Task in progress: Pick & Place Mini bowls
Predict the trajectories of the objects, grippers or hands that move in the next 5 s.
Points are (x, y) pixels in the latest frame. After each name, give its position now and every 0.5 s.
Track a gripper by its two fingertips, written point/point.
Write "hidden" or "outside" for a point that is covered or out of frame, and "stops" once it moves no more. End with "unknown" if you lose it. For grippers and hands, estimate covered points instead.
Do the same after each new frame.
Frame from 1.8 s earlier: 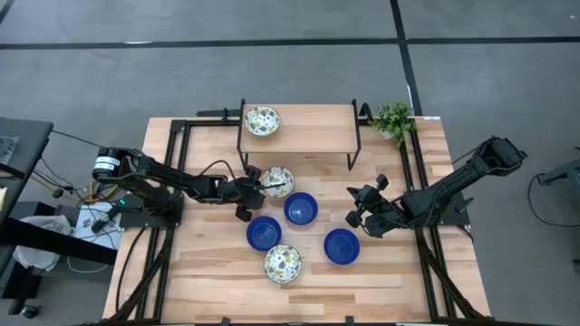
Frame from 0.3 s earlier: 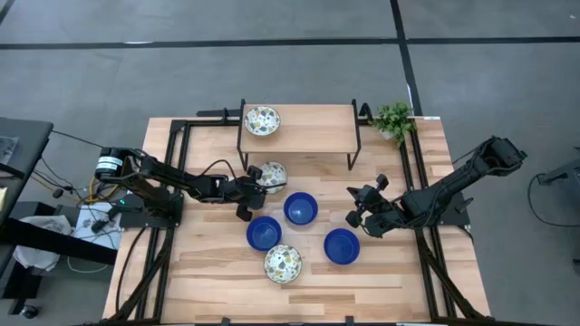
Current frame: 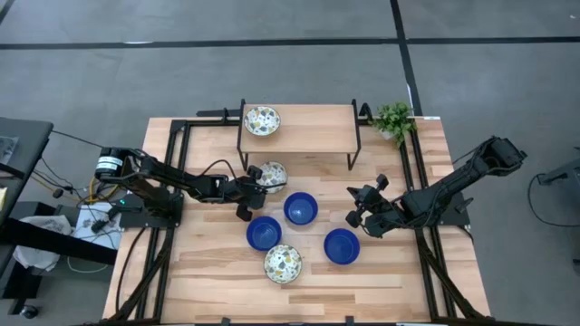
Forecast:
robot's left gripper: (267, 192)/(267, 192) (267, 192)/(267, 192) (268, 192)/(268, 192) (268, 192)/(268, 192) (268, 191)/(268, 192) (268, 191)/(268, 192) (269, 193)/(269, 193) (272, 200)/(272, 201) (272, 204)/(272, 204) stops
robot's right gripper: (348, 189)/(348, 189) (348, 189)/(348, 189) (348, 189)/(348, 189) (345, 193)/(345, 193) (329, 232)/(329, 232) stops

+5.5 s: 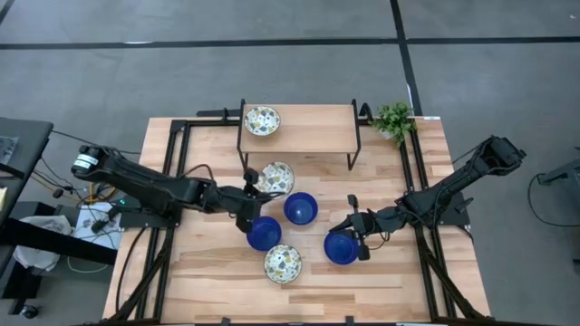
white patterned mini bowl: (276, 180) (260, 151) (257, 122) (261, 111) (259, 112) (259, 113) (260, 115) stops
robot's left gripper: (272, 197)/(272, 197) (260, 168)/(260, 168) (259, 141)/(259, 141) (262, 128)/(263, 128) (260, 128)/(260, 128) (261, 130)/(261, 130) stops

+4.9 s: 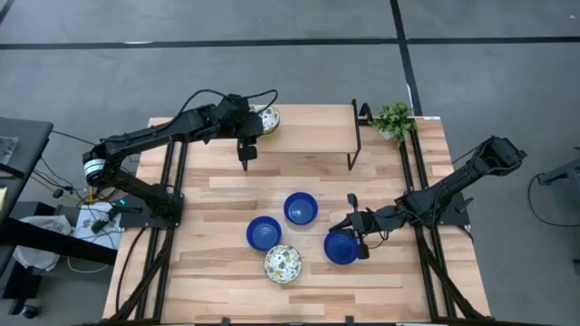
robot's left gripper: (260, 126)/(262, 134) (260, 123)/(262, 137) (262, 125)/(263, 140) (255, 112)/(258, 127) (241, 88)/(248, 98) (250, 88)/(255, 95) (249, 87)/(255, 94) (250, 88)/(256, 95) (232, 80)/(239, 86) (255, 126)/(259, 133) (263, 182)/(264, 190)

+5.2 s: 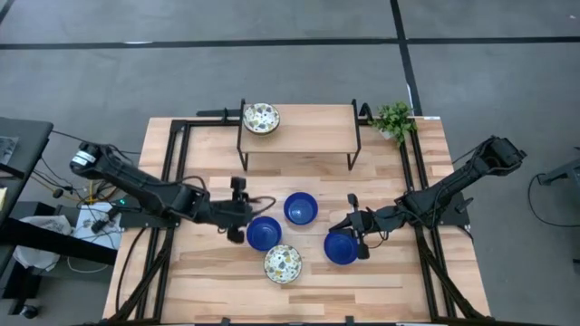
robot's left gripper: (262, 202)/(261, 210) (255, 235)/(251, 246) (255, 238)/(250, 250) stops
robot's right gripper: (329, 231)/(329, 231) (328, 234)/(328, 234) (314, 240)/(313, 235) (307, 253)/(305, 249) (302, 259)/(299, 255) (304, 267)/(301, 263) (302, 267)/(299, 264) stops

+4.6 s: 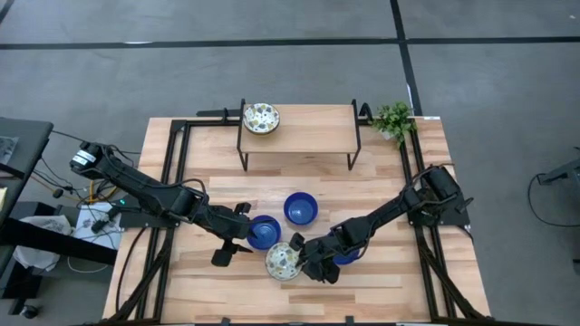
white patterned mini bowl: (285, 261) (284, 259) (283, 257) (276, 256) (272, 258) (271, 256) (270, 252) (268, 247) (268, 241) (271, 234) (274, 216)
robot's left gripper: (257, 239)/(252, 251) (257, 239)/(252, 251) (257, 240)/(252, 251) (261, 240)/(255, 251) (262, 243)/(255, 252) (263, 251)/(254, 259) (263, 252)/(255, 259) (257, 257)/(256, 258) (259, 256)/(259, 256) (260, 252)/(260, 253) (270, 232)/(270, 232)
robot's right gripper: (300, 270)/(296, 267) (298, 268)/(298, 268) (296, 269)/(296, 269) (290, 267)/(289, 267) (286, 267)/(286, 267) (284, 264)/(284, 264) (283, 263)/(282, 263) (283, 264)/(283, 263) (283, 264)/(279, 260) (292, 247)/(286, 239) (313, 211)/(313, 211)

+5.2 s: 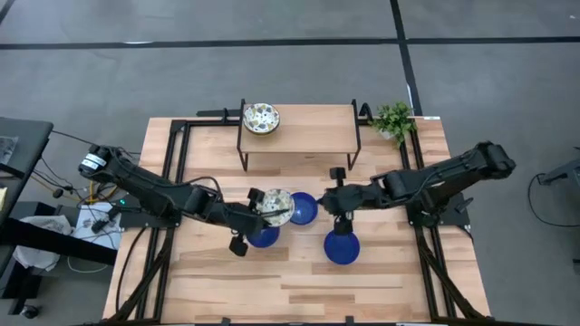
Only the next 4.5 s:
white patterned mini bowl: (275, 207) (273, 169) (270, 130) (267, 119) (264, 115) stops
robot's left gripper: (271, 225)/(271, 225) (276, 194)/(276, 194) (276, 147)/(276, 147) (265, 121)/(265, 122) (268, 126)/(268, 127) stops
robot's right gripper: (317, 202)/(317, 202) (325, 185)/(325, 185) stops

